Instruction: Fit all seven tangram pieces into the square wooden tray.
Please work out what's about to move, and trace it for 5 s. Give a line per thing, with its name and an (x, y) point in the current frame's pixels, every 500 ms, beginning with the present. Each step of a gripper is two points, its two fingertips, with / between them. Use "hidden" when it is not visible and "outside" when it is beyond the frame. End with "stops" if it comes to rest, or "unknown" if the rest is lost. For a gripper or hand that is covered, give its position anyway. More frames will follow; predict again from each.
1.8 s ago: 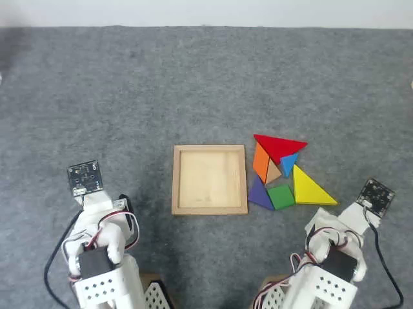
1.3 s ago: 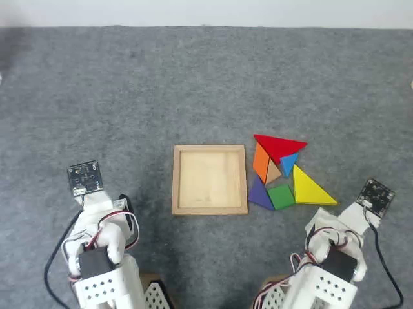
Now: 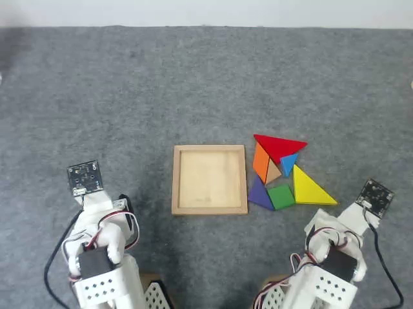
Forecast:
yellow large triangle: (310, 190) (310, 190) (310, 190) (310, 190) (310, 190) (310, 190) hidden hidden hidden (320, 193) (323, 196)
left gripper: (116, 198)/(123, 196) (122, 195)/(134, 193) (128, 192)/(145, 191) (125, 183)/(144, 180) (122, 174)/(143, 170) (119, 165)/(141, 159) (107, 168)/(124, 163) (102, 170)/(114, 167) stops
right gripper: (336, 223)/(330, 219) (336, 223)/(329, 218) (336, 223)/(327, 218) (327, 214)/(325, 208) (318, 205)/(323, 198) (310, 196)/(321, 188) (302, 196)/(314, 186) (297, 195)/(311, 185) (304, 195)/(318, 184) (319, 200)/(330, 188) (325, 201)/(335, 187)

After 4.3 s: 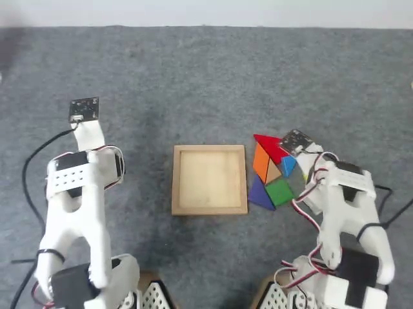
yellow large triangle: (318, 192) (322, 195) (325, 197) hidden hidden hidden hidden hidden (313, 198) (313, 195) (318, 187)
right gripper: (316, 200)/(328, 188) (322, 200)/(333, 187) (329, 201)/(338, 186) (330, 205)/(338, 190) (331, 211)/(337, 195) (332, 214)/(338, 198) (337, 214)/(344, 199) (350, 213)/(358, 200) (342, 208)/(353, 196) (313, 201)/(325, 189) (314, 207)/(324, 194)

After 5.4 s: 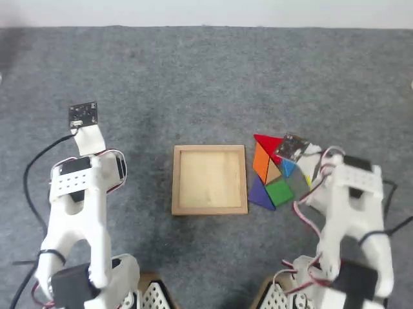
yellow large triangle: (319, 187) (325, 191) hidden hidden hidden hidden (343, 217) (345, 218) (345, 218) (357, 211) (382, 196)
left gripper: (104, 174)/(117, 170) (104, 174)/(117, 170) (110, 174)/(123, 171) stops
right gripper: (321, 198)/(331, 184) (324, 214)/(337, 180) (316, 207)/(324, 182) (314, 206)/(322, 180) (323, 207)/(330, 181) (323, 206)/(332, 183) (333, 200)/(331, 190) (347, 195)/(325, 202) (347, 207)/(323, 210) (362, 209)/(340, 209) (388, 194)/(367, 193)

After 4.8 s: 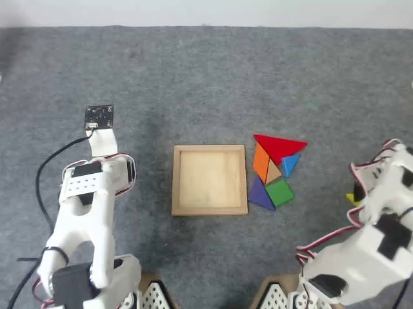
yellow large triangle: (374, 202) (394, 187) (393, 185) (391, 181) (374, 166) (346, 158) (347, 160) (348, 162) (349, 164) stops
right gripper: (379, 201)/(358, 200) (400, 183)/(380, 183) (409, 179)/(392, 176) (406, 176)/(390, 172) (384, 164)/(367, 165) (360, 157)/(342, 162) (356, 156)/(336, 163) (354, 157)/(331, 165) (353, 156)/(329, 164) (351, 153)/(328, 160) (350, 152)/(327, 158)

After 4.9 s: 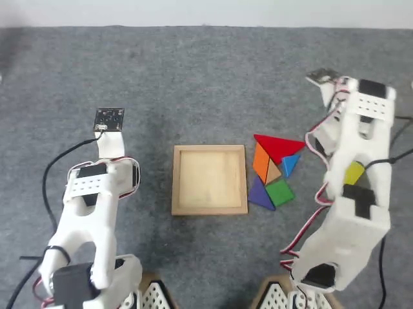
yellow large triangle: (349, 167) (349, 167) (350, 167) hidden (351, 172) (350, 173) (347, 181) (348, 189) (348, 194) (347, 194) (344, 194)
right gripper: (349, 151)/(327, 156) (353, 158)/(329, 165) (357, 165)/(332, 174) (360, 169)/(336, 177) (355, 167)/(331, 176) (355, 167)/(331, 175) (357, 168)/(334, 175) (365, 176)/(343, 181) (365, 191)/(341, 194) (355, 187)/(331, 191) (349, 185)/(325, 189)

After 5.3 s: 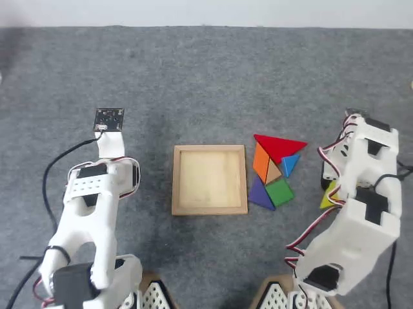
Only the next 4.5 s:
yellow large triangle: (341, 193) (344, 200) (347, 209) (350, 222) (350, 223) (343, 224) (339, 224) (340, 223) (341, 222) (349, 205)
right gripper: (349, 185)/(326, 189) (354, 192)/(331, 194) (358, 201)/(336, 201) (359, 216)/(338, 215) (362, 215)/(341, 212) (370, 211)/(351, 207) (365, 215)/(347, 211) (359, 213)/(338, 210) (352, 211)/(329, 209) (361, 193)/(339, 192)

